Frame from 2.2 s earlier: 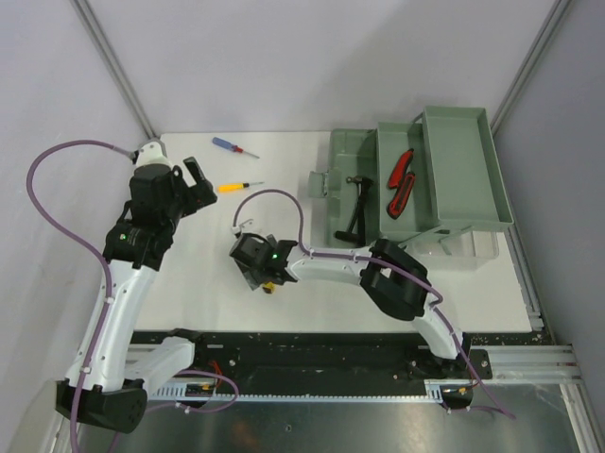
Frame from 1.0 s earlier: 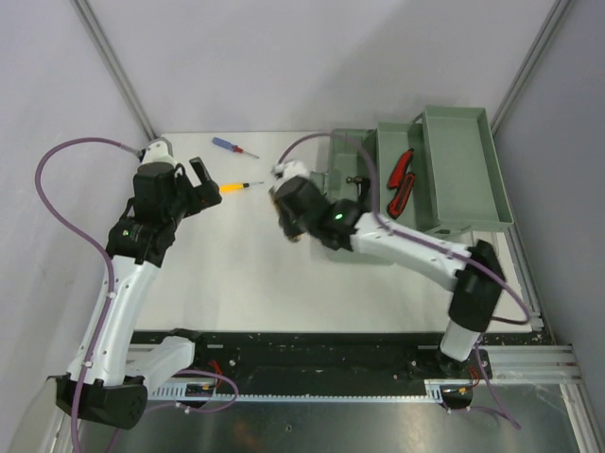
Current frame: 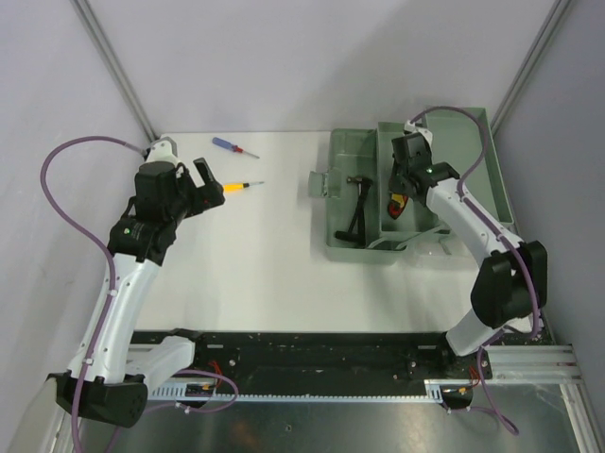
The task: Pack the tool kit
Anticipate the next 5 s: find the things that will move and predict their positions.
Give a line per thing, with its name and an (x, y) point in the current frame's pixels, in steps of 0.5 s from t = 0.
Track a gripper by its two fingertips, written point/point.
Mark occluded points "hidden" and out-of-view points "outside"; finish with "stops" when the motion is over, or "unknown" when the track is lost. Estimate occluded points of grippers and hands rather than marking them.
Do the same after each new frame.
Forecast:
yellow utility knife: (398, 185) (394, 181) (391, 176) (390, 176) (390, 176) (390, 175) (389, 174) (387, 175) (386, 176) (385, 176) hidden
red folding knife: hidden hidden hidden (398, 168) (398, 168) (398, 169) (400, 173) (404, 181) (409, 189) stops
red and black utility knife: (401, 195) (400, 193) (401, 192) (404, 192) (404, 192) (404, 192) (406, 194) (412, 199) (419, 205) stops
robot's left gripper: (185, 198)/(219, 187) (185, 198)/(219, 187) (186, 198)/(220, 187) (207, 196)/(238, 186) (221, 189)/(250, 177) (220, 191)/(248, 180) (220, 194)/(249, 183) (219, 196)/(247, 184) (218, 196)/(247, 185) (217, 191)/(247, 182) (220, 167)/(241, 159)
robot's right gripper: (397, 185)/(403, 186) (391, 180)/(396, 181) (383, 173)/(405, 178) (382, 149)/(407, 154) (386, 153)/(386, 153) (396, 143)/(396, 143) (396, 162)/(396, 162) (396, 185)/(398, 185) (387, 181)/(404, 181) (371, 153)/(396, 151) (349, 190)/(371, 185)

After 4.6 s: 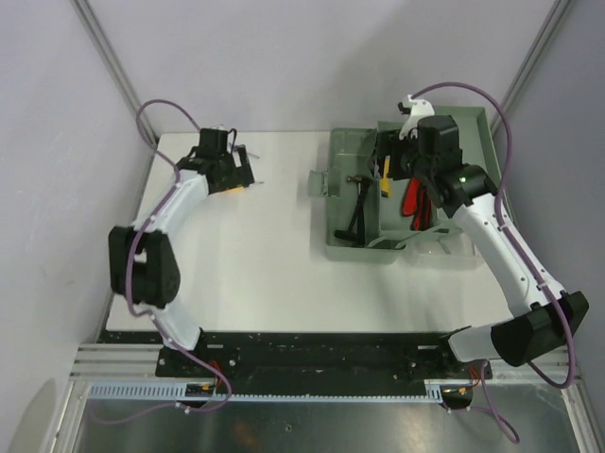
yellow screwdriver: (239, 186) (239, 186) (239, 186) (243, 192) (249, 197) (256, 205) (262, 223) (268, 242) (269, 244) (272, 242) (280, 227)
robot's left gripper: (219, 189)/(248, 181) (220, 156)/(241, 146) (230, 170)/(248, 159) (227, 197)/(246, 187) (237, 205)/(256, 199) (256, 210)/(257, 210) (262, 242)/(268, 241) (240, 221)/(263, 214) (186, 227)/(214, 210) (186, 234)/(212, 216) (189, 234)/(216, 216)
robot's right gripper: (367, 162)/(392, 159) (346, 193)/(367, 188) (349, 196)/(371, 192) (336, 203)/(356, 199) (290, 232)/(303, 226) (291, 231)/(304, 226) (295, 229)/(309, 225) (286, 228)/(307, 222) (254, 245)/(278, 238) (272, 245)/(274, 244) (288, 208)/(289, 208)

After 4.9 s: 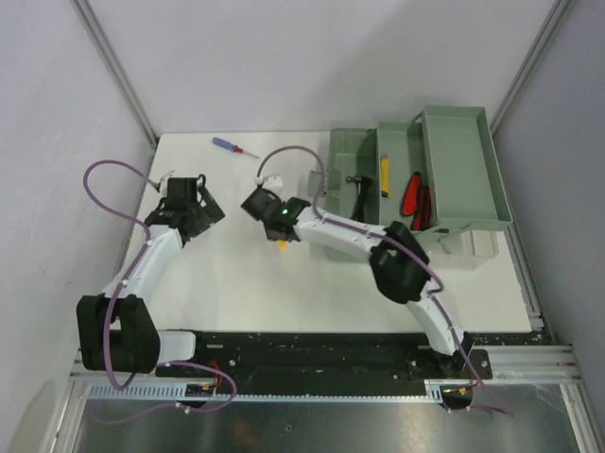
yellow screwdriver: (280, 227) hidden (458, 165) (452, 170) (449, 174) stops
blue and red screwdriver: (234, 148) (234, 148) (234, 148) (234, 148) (234, 148) (234, 148) (234, 148) (235, 148) (236, 148) (234, 153) (279, 142)
robot's left gripper: (189, 234)/(215, 216) (193, 231)/(219, 214) (198, 228)/(224, 212) (207, 223)/(233, 207) (219, 195)/(241, 176) (235, 165)/(246, 147) (245, 163)/(252, 148) (249, 158)/(254, 147) (251, 155)/(252, 153) (249, 159)/(249, 159) (259, 160)/(259, 160)
robot's right gripper: (281, 229)/(282, 229) (396, 141)/(398, 141) (462, 159)/(463, 160) (451, 172)/(456, 174) (445, 160)/(473, 171) (450, 141)/(477, 154) (453, 145)/(480, 158) (455, 147)/(481, 160) (463, 147)/(489, 160) (468, 145)/(494, 159) (424, 147)/(451, 153)

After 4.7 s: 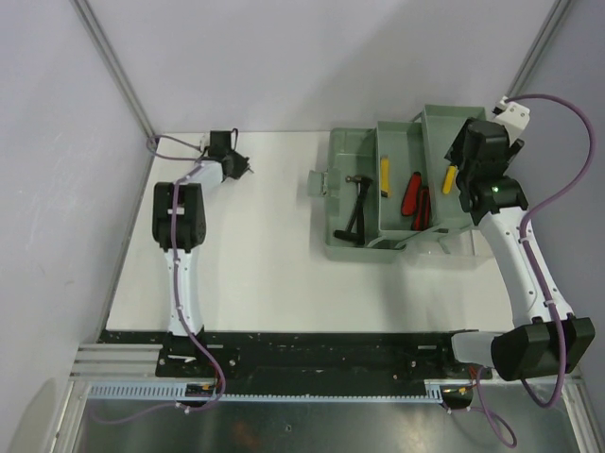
blue and red screwdriver: (233, 157) (312, 131) (392, 106) (443, 148) (449, 156) (463, 173) (477, 185) (486, 187) stops
robot's left gripper: (248, 167)/(248, 167) (275, 147)/(275, 147) (377, 135)/(377, 135) (444, 176)/(444, 176) (450, 180)/(450, 180) (450, 181)/(452, 179) (446, 179)/(457, 173) (402, 149)/(430, 152) (303, 169)/(328, 168) (298, 193)/(322, 192) (301, 201)/(323, 200)
robot's right gripper: (464, 145)/(491, 157) (404, 151)/(430, 155) (504, 154)/(530, 173) (532, 190)/(554, 215) (527, 213)/(545, 234) (532, 225)/(550, 246) (528, 224)/(548, 246) (479, 185)/(515, 206) (499, 170)/(526, 187) (500, 172)/(521, 188) (503, 157)/(515, 165)

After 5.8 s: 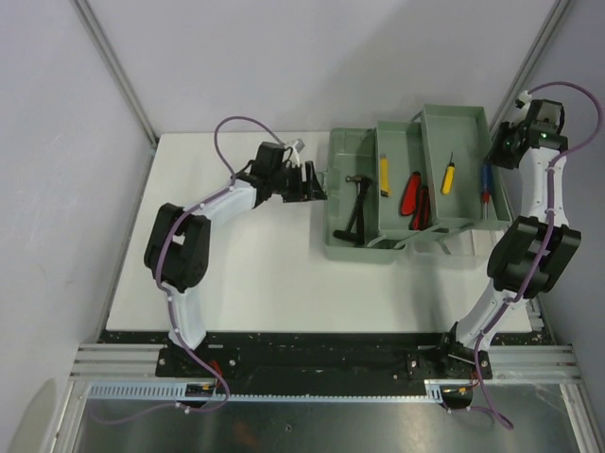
yellow utility knife: (385, 176) (376, 171) (366, 170) (353, 169) (334, 168) (328, 168) (327, 168) hidden hidden hidden hidden
yellow screwdriver: (449, 175) (433, 169) (412, 165) (387, 161) (359, 158) (349, 158) (348, 157) (345, 155) (347, 155) (348, 154) (341, 153)
blue and red screwdriver: (486, 187) (470, 184) (449, 179) (425, 177) (401, 177) (393, 177) (392, 177) (385, 179) (388, 179) (388, 178) (379, 178)
red folding knife: (411, 193) (400, 190) (389, 190) hidden hidden hidden hidden hidden hidden hidden hidden
red and black utility knife: (422, 208) (410, 204) (400, 203) (385, 202) (365, 201) (358, 201) (357, 201) (347, 199) stops
green toolbox with clear lid: (414, 185) (405, 181) (398, 178) (387, 175) (371, 175) (366, 175) (365, 175) (362, 174) stops
robot's left gripper: (309, 199)/(325, 197) (314, 195)/(321, 193) (313, 196)/(321, 194) (309, 197)/(320, 195) (298, 180)/(314, 177) (318, 146)/(339, 147) (336, 164)/(344, 165) (334, 160)/(334, 160) (335, 159)/(335, 159) (335, 159)/(335, 159) (327, 158)/(327, 158)
robot's right gripper: (486, 160)/(490, 161) (483, 158)/(483, 158) (464, 149)/(464, 149) (430, 148)/(430, 148) (404, 149)/(404, 149) (404, 149)/(404, 149) (404, 149)/(404, 149) (389, 144)/(408, 146) (392, 115)/(417, 122) (496, 122)/(513, 137) (438, 177)/(451, 187)

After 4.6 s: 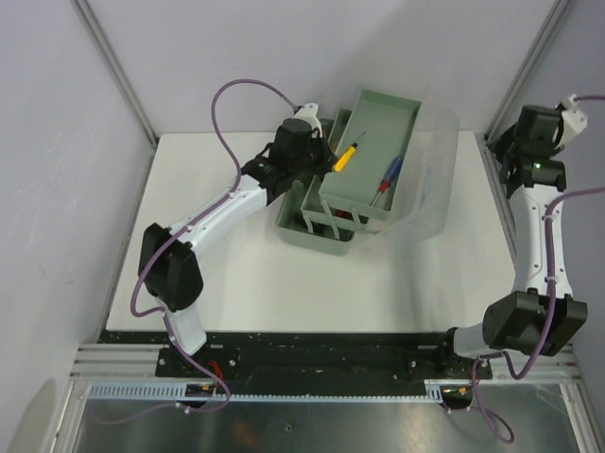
yellow screwdriver: (348, 154) (337, 154) (321, 160) (310, 167) (310, 167) (316, 170) (324, 175) (331, 183) (337, 192) stops
blue and red screwdriver: (388, 178) (375, 178) (356, 182) (343, 189) (344, 189) (351, 188) (362, 187) (370, 194) (378, 204) stops
green toolbox with clear lid: (363, 174) (355, 170) (336, 168) (322, 173) (322, 175) (329, 176) (340, 178) (347, 186) (354, 195) stops
robot's left gripper: (334, 158)/(334, 158) (323, 158)/(323, 158) (285, 170)/(303, 169) (243, 166)/(267, 161) (252, 190)/(269, 186) (269, 224)/(285, 220) (284, 231)/(301, 228) (292, 238)/(310, 237) (294, 238)/(313, 238) (253, 207)/(274, 197) (287, 219)/(295, 214)
robot's right gripper: (502, 144)/(516, 159) (428, 170)/(440, 180) (383, 155)/(396, 162) (367, 153)/(381, 159) (371, 150)/(386, 155) (348, 160)/(374, 162) (355, 172)/(376, 173) (363, 178)/(383, 178) (374, 189)/(395, 189) (381, 163)/(403, 166) (376, 174)/(398, 177)

